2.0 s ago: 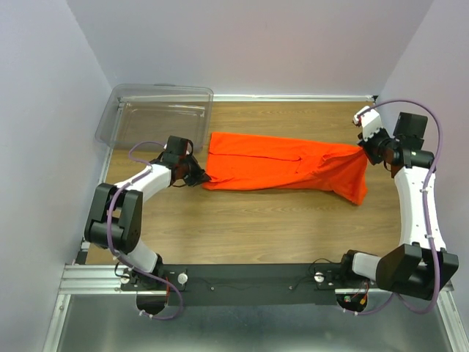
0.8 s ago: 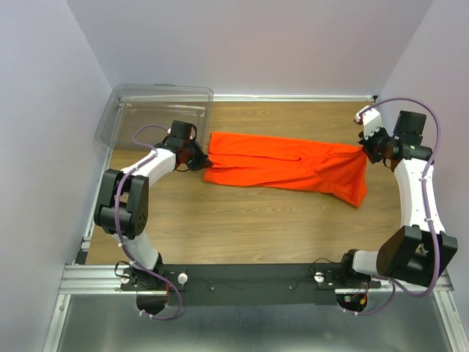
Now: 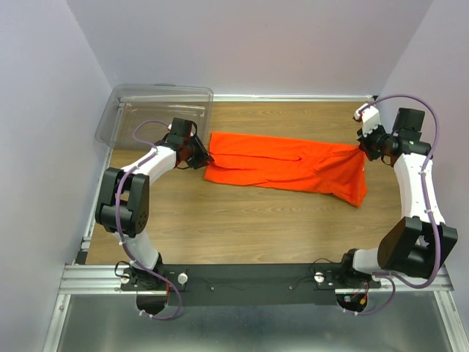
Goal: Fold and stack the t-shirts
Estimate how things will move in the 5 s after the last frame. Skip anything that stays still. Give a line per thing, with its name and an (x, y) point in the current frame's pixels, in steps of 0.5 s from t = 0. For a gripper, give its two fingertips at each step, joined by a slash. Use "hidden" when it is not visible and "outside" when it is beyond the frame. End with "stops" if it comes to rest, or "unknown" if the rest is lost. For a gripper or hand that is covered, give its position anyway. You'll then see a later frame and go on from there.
robot's left gripper: (208, 163)/(213, 160) (209, 162)/(217, 158) (198, 168)/(208, 165) (190, 171)/(201, 170) (189, 171)/(200, 171) (190, 172)/(200, 171) (190, 172)/(200, 171) (187, 171)/(201, 170) (193, 179)/(206, 179) (197, 183)/(209, 181) (202, 189)/(212, 185)
robot's right gripper: (360, 147)/(360, 147) (357, 147)/(357, 147) (355, 138)/(355, 138) (347, 135)/(347, 135) (341, 129)/(341, 129) (333, 129)/(333, 129) (333, 129)/(333, 129) (345, 140)/(360, 134) (349, 182)/(360, 180) (352, 185)/(364, 183) (357, 191)/(366, 190)

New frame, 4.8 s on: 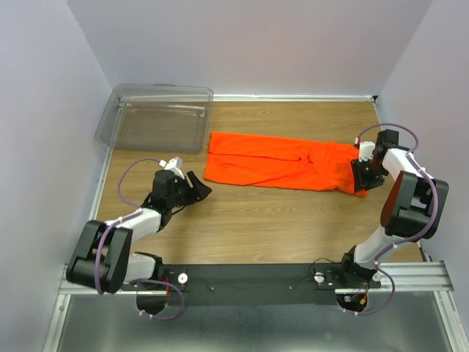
robot's left gripper: (199, 192)/(211, 189) (205, 181)/(212, 177) (208, 179)/(208, 179) (205, 179)/(205, 179) (203, 179)/(203, 179) (202, 179)/(202, 179) (200, 179)/(200, 179) (200, 180)/(200, 180) (199, 180)/(199, 180) stops
robot's right gripper: (356, 191)/(365, 189) (359, 191)/(368, 189) (358, 191)/(367, 189) (360, 192)/(368, 191) (353, 191)/(361, 190) (358, 189)/(358, 189) (363, 184)/(366, 184) (351, 187)/(357, 187) (360, 187)/(360, 187) (365, 186)/(368, 186) (369, 184)/(369, 184)

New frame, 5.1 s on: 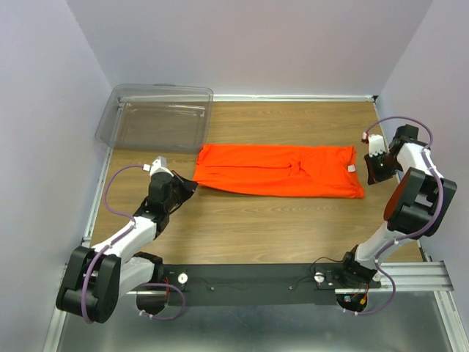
robot's left gripper: (196, 182)/(196, 182) (196, 182)/(196, 182) (196, 183)/(196, 183) (196, 183)/(196, 183) (196, 184)/(197, 184) (190, 182)/(198, 179) (194, 181)/(202, 179) (202, 183)/(209, 181) (209, 181)/(216, 180) (265, 164)/(272, 166) (298, 162)/(304, 164)
robot's right gripper: (369, 183)/(369, 183) (357, 188)/(361, 187) (358, 190)/(358, 190) (365, 188)/(367, 188) (340, 156)/(345, 154) (328, 153)/(333, 151) (324, 152)/(325, 152) (333, 151)/(333, 151) (334, 152)/(339, 151) (338, 151)/(343, 150) (334, 155)/(339, 155)

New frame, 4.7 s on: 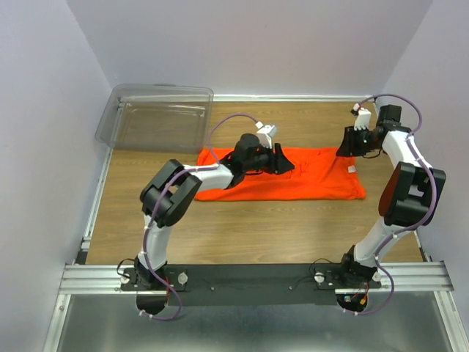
orange t-shirt: (278, 174) (278, 174) (278, 174) (278, 174) (278, 174) (278, 174) (278, 174) (278, 174) (278, 174) (288, 170) (300, 163)
robot's left gripper: (287, 164)/(293, 166) (296, 163)/(302, 164) (298, 162)/(304, 163) (302, 162)/(304, 162) (299, 163)/(299, 163) (295, 156)/(295, 156) (274, 158)/(280, 158) (205, 161)/(217, 161) (198, 170)/(209, 169) stops
robot's right gripper: (336, 154)/(341, 153) (334, 156)/(339, 155) (334, 156)/(338, 155) (335, 156)/(339, 155) (336, 156)/(341, 155) (336, 156)/(341, 155) (347, 157)/(353, 157) (349, 163)/(356, 165) (345, 159)/(351, 161) (354, 154)/(354, 154) (357, 132)/(366, 133)

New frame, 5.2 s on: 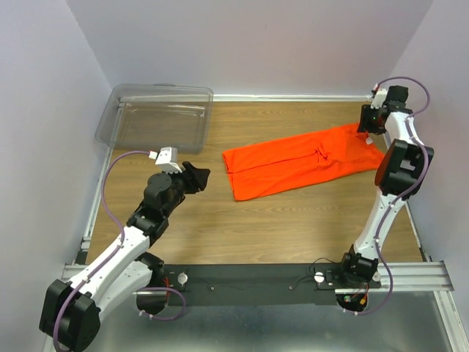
orange t-shirt: (303, 161) (304, 160) (305, 159) (303, 174) (301, 183) (299, 188) (298, 191) (293, 189) (257, 174) (255, 174) (258, 171)
robot's left gripper: (197, 170)/(208, 169) (192, 177)/(207, 176) (189, 181)/(203, 179) (188, 186)/(198, 182) (215, 181)/(225, 180) (272, 154)/(281, 157) (289, 159)/(294, 161) (285, 160)/(285, 160) (236, 151)/(241, 150) (232, 124)/(245, 125) (186, 151)/(203, 152)
robot's right gripper: (357, 131)/(368, 132) (293, 153)/(299, 142) (246, 203)/(245, 191) (249, 207)/(249, 207) (279, 245)/(274, 234) (326, 177)/(339, 172) (327, 175)/(340, 173) (328, 174)/(341, 172) (327, 175)/(340, 173) (305, 149)/(313, 152) (293, 137)/(295, 138)

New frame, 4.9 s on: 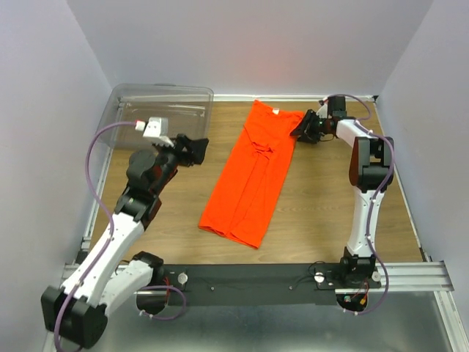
orange t-shirt: (254, 174) (270, 164) (278, 159) (278, 159) (277, 167) (275, 173) stops
robot's left gripper: (189, 137)/(207, 139) (187, 165)/(203, 166) (206, 189)/(220, 188) (229, 195)/(239, 195) (239, 209)/(239, 209) (234, 221)/(245, 221) (201, 152)/(223, 172) (229, 196)/(236, 218) (250, 227)/(247, 248) (249, 231)/(245, 250) (249, 234)/(245, 249)
robot's right gripper: (291, 136)/(297, 140) (301, 135)/(301, 135) (318, 129)/(327, 133) (313, 163)/(323, 146) (306, 176)/(313, 159) (295, 210)/(292, 186) (292, 255)/(283, 232) (289, 256)/(284, 237) (289, 251)/(286, 242) (287, 243)/(287, 243) (287, 240)/(287, 240)

